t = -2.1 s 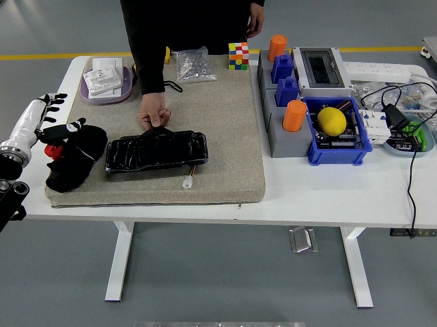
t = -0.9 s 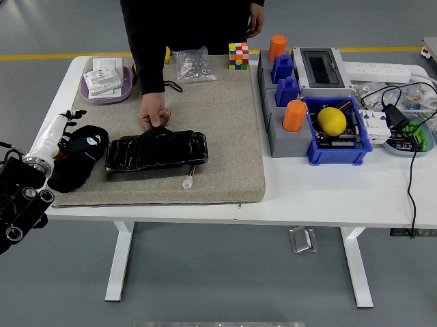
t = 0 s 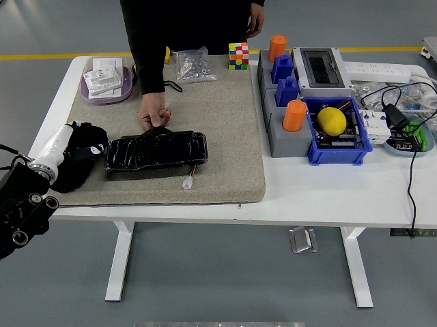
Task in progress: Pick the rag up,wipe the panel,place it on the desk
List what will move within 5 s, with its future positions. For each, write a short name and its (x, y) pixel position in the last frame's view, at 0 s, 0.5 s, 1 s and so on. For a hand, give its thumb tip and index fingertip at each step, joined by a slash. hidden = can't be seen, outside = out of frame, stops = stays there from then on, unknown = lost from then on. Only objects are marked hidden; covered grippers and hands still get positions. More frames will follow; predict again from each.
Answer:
black rag bundle: (77, 158) (77, 159) (79, 161) (77, 161) (78, 161) (77, 155) (78, 146) (92, 148) (106, 148) (126, 148) (147, 149)
white robot hand: (104, 145)/(90, 125) (99, 151)/(86, 127) (97, 151)/(89, 129) (92, 149)/(82, 129) (92, 148)/(83, 128) (89, 141)/(79, 121) (91, 133)/(82, 111) (107, 135)/(97, 113) (124, 135)/(115, 113) (144, 135)/(139, 112) (166, 138)/(164, 114)

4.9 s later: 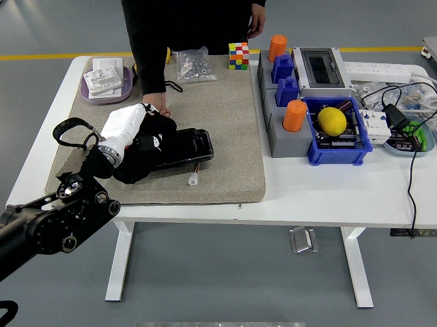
black rag bundle: (143, 149) (165, 151) (178, 154) (181, 156) (165, 153) (143, 150) (124, 148) (111, 147) (127, 146) (151, 149) (174, 157)
white robot hand: (161, 137)/(159, 114) (184, 141)/(183, 117) (197, 145)/(197, 120) (200, 147)/(202, 123) (182, 145)/(182, 121) (158, 142)/(157, 117) (140, 139)/(137, 114) (127, 137)/(123, 114) (144, 136)/(141, 112) (168, 140)/(168, 115) (191, 151)/(194, 125)

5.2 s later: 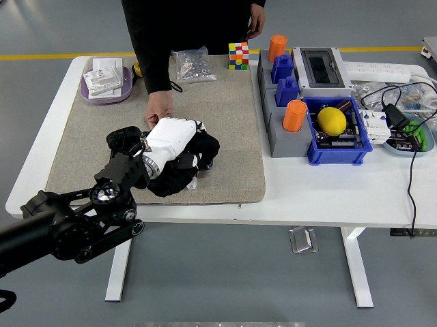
black rag bundle: (182, 162) (181, 161) (154, 154) (133, 151) (115, 150) (104, 150) (116, 149) (148, 150) (169, 157) (183, 164) (177, 161)
white robot hand: (200, 156)/(205, 131) (199, 155)/(203, 129) (171, 146)/(172, 121) (150, 142)/(149, 118) (131, 140)/(128, 117) (120, 140)/(116, 116) (132, 139)/(129, 115) (164, 140)/(164, 116) (186, 150)/(189, 125) (202, 158)/(206, 133) (195, 154)/(199, 129)

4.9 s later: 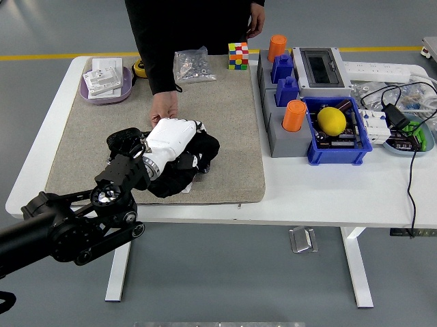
black rag bundle: (182, 163) (157, 154) (132, 150) (115, 147) (104, 147) (85, 147) (73, 151) (70, 159) (70, 162) stops
white robot hand: (201, 156)/(205, 131) (173, 146)/(174, 121) (147, 140)/(146, 117) (131, 138)/(128, 114) (121, 137)/(118, 114) (101, 136)/(96, 113) (87, 139)/(80, 117) (84, 145)/(75, 125) (87, 148)/(75, 125) (92, 149)/(76, 122) (96, 140)/(81, 112)
human hand on the right: (248, 33)/(248, 37) (247, 33)/(247, 37) (248, 33)/(247, 38) (249, 33)/(248, 37) (248, 32)/(248, 37) (248, 32)/(248, 37) (248, 30)/(247, 35) (251, 24)/(249, 30) stops

